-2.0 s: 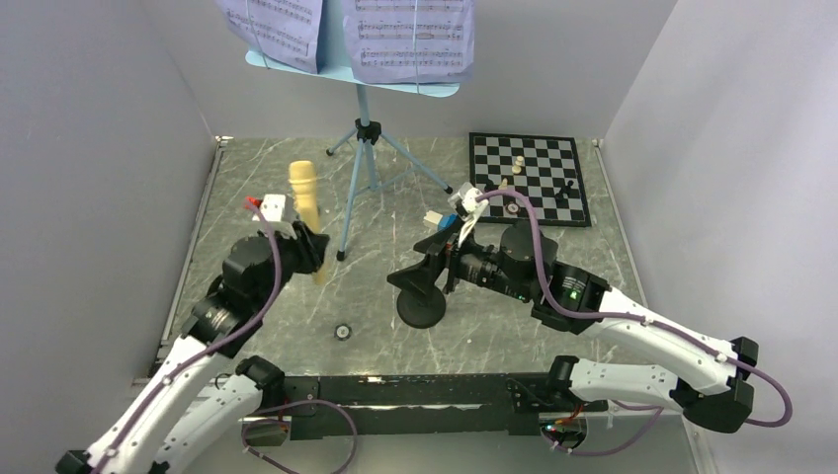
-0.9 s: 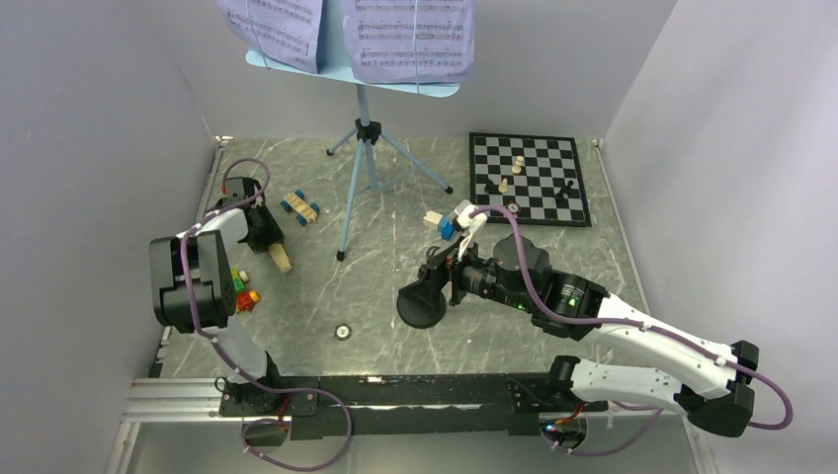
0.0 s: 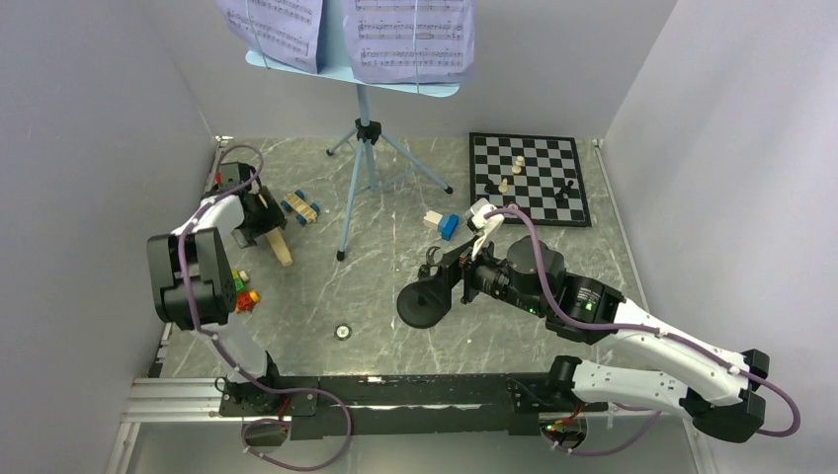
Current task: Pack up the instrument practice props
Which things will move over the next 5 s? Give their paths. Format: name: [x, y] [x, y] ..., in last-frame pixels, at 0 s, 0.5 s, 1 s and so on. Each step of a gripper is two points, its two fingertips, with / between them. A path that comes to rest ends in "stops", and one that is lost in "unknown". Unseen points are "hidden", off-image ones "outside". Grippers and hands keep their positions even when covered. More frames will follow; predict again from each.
black microphone stand: [423, 295] [423, 295] [423, 295] [423, 295] [423, 295] [423, 295] [423, 295] [423, 295] [402, 285] [344, 262] [309, 264]
robot's left gripper: [256, 242]/[282, 228] [299, 210]/[330, 205] [379, 278]/[403, 305] [400, 288]/[422, 316] [421, 272]/[440, 295] [422, 274]/[438, 292] [412, 280]/[431, 302] [422, 276]/[437, 292] [419, 283]/[423, 287] [335, 240]/[341, 241] [295, 260]/[301, 259]
robot's right gripper: [414, 283]/[443, 256] [422, 280]/[453, 255] [458, 286]/[492, 271] [463, 280]/[500, 268] [465, 280]/[503, 268] [466, 280]/[504, 267] [466, 280]/[504, 267] [465, 281]/[503, 268] [461, 282]/[500, 268] [460, 280]/[498, 266] [451, 283]/[487, 267]

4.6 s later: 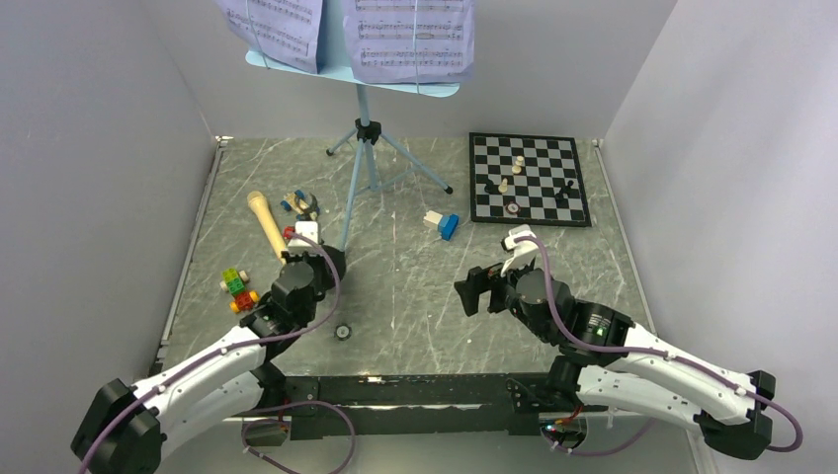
black microphone stand: [321, 253] [304, 268] [302, 266] [267, 248] [226, 230] [223, 225] [233, 221] stops
robot's left gripper: [313, 242]/[319, 242] [296, 262]/[301, 261] [292, 258]/[297, 256] [239, 227]/[245, 224] [204, 216]/[209, 213] [217, 219]/[222, 217] [214, 211]/[226, 206] [214, 219]/[234, 211] [210, 209]/[247, 191] [234, 198]/[276, 182] [307, 211]/[343, 209]
robot's right gripper: [457, 282]/[494, 267] [450, 284]/[487, 268] [450, 287]/[486, 269] [451, 287]/[486, 269] [442, 289]/[476, 269] [438, 292]/[471, 271] [440, 287]/[474, 267] [449, 285]/[484, 266] [450, 287]/[485, 268] [442, 288]/[475, 270] [438, 288]/[472, 271]

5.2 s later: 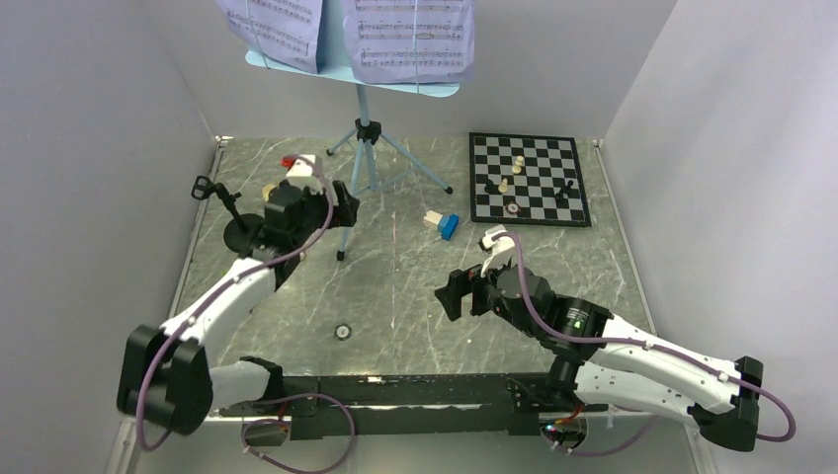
light blue music stand: [361, 92] [361, 92] [362, 92] [365, 95] [372, 102] [383, 111] [381, 117] stops
sheet music page: [410, 39] [410, 39] [412, 39] [420, 44] [435, 52] [453, 62] [453, 68] stops
sheet music page: [276, 30] [276, 30] [276, 30] [276, 37] [280, 47] [290, 57] [285, 63] stops
robot's left gripper: [322, 199]/[356, 201] [337, 202]/[363, 205] [352, 214]/[356, 215] [358, 223]/[360, 224] [366, 242]/[369, 242] [379, 260]/[381, 261] [375, 271]/[378, 271] [378, 279]/[381, 280] [380, 277]/[386, 278] [363, 253]/[399, 261] [364, 234]/[395, 251]
robot's right gripper: [437, 290]/[471, 274] [436, 289]/[471, 273] [436, 288]/[472, 272] [439, 287]/[474, 272] [439, 288]/[475, 273] [443, 289]/[478, 274] [445, 290]/[481, 276] [444, 290]/[480, 276] [449, 291]/[484, 277] [486, 227]/[528, 217] [573, 121]/[628, 117]

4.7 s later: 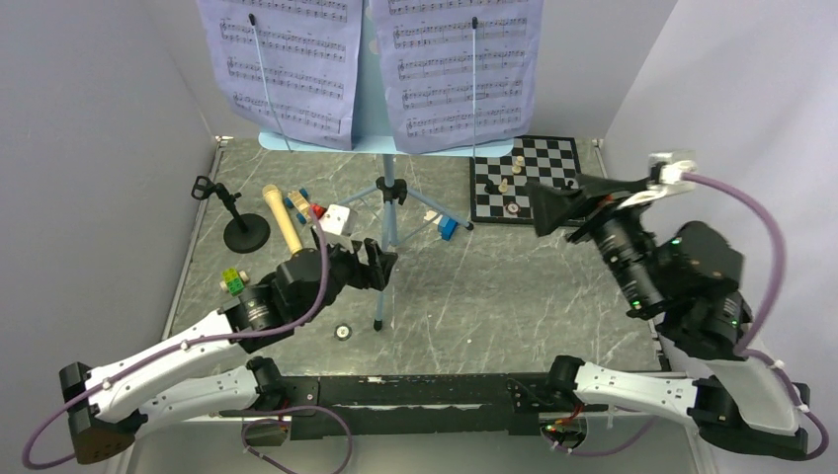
robot's left gripper: [362, 243]/[395, 254] [369, 225]/[400, 246] [382, 224]/[412, 246] [375, 226]/[405, 250] [366, 231]/[396, 256] [371, 203]/[398, 235] [389, 166]/[418, 209] [410, 126]/[440, 173] [440, 114]/[470, 152] [457, 100]/[486, 136] [470, 89]/[491, 109]
robot's right gripper: [527, 179]/[575, 173] [584, 76]/[645, 68] [495, 56]/[571, 42] [637, 49]/[705, 73] [588, 99]/[620, 119] [558, 120]/[574, 112] [532, 122]/[546, 111] [527, 117]/[538, 106] [517, 119]/[523, 112] [521, 118]/[522, 116] [519, 119]/[519, 119]

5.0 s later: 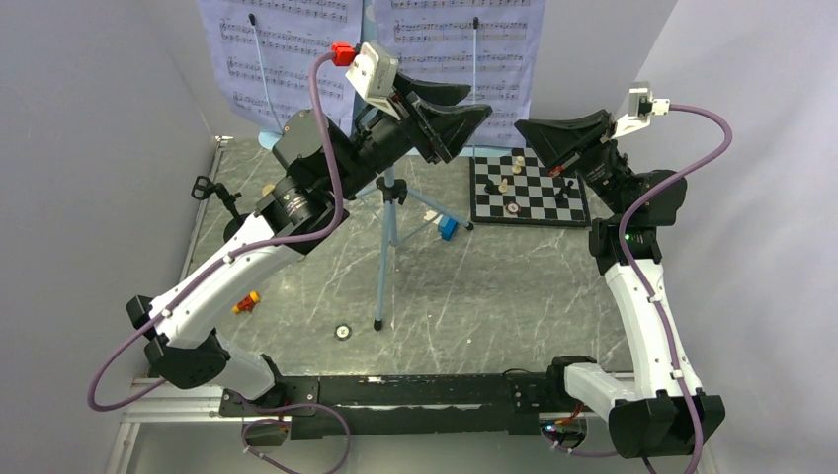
sheet music page: [458, 72] [458, 72] [458, 72] [459, 72] [460, 72] [464, 72] [465, 72] [465, 72] [464, 72] [472, 73] [488, 76]
robot's left gripper: [470, 88]/[490, 106] [477, 79]/[492, 89] [484, 79]/[492, 84] [487, 80]/[487, 80] [483, 83]/[483, 83] [469, 75]/[487, 87] [463, 67]/[480, 78] [480, 71]/[496, 82] [484, 74]/[488, 77] [486, 77]/[486, 77] [476, 78]/[476, 78]
robot's right gripper: [518, 120]/[519, 119] [516, 121]/[516, 121] [515, 122]/[515, 122] [514, 123]/[514, 123] [525, 122]/[525, 122] [525, 122]/[525, 122] [525, 122]/[525, 121] [524, 122]/[525, 121] [524, 121]/[524, 121] [525, 125]/[525, 125] [543, 136]/[544, 135]

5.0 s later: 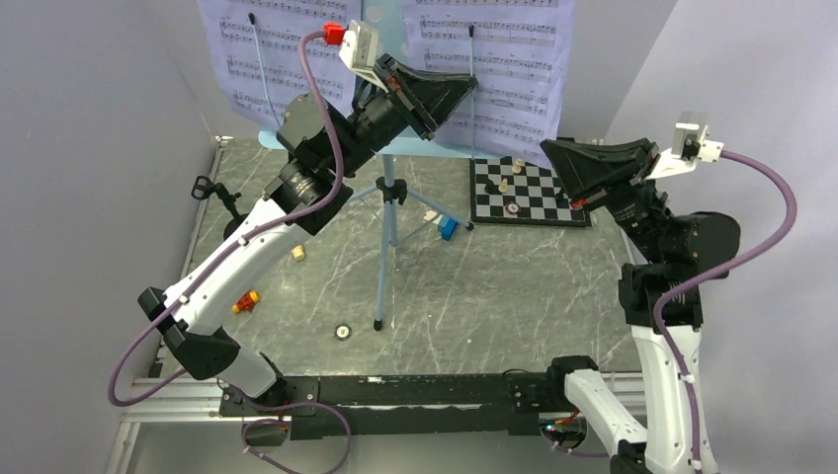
sheet music page: [490, 76] [562, 97] [598, 158] [602, 241] [566, 252] [549, 249] [541, 250] [534, 250] [529, 253] [526, 264] [526, 264]
robot's left gripper: [475, 78]/[475, 78] [469, 77]/[471, 79] [445, 112]/[466, 125] [401, 181]/[426, 203] [383, 255]/[406, 266] [377, 258]/[401, 266] [379, 276]/[401, 280] [379, 282]/[402, 285] [377, 283]/[400, 285] [358, 277]/[385, 281] [274, 234]/[309, 248]
robot's right gripper: [546, 138]/[546, 138] [582, 182]/[583, 182] [590, 236]/[590, 236] [574, 251]/[574, 251] [533, 243]/[533, 242] [544, 213]/[544, 213] [534, 272]/[534, 272] [531, 278]/[532, 280] [526, 262]/[545, 284] [518, 243]/[545, 249] [508, 221]/[537, 199]

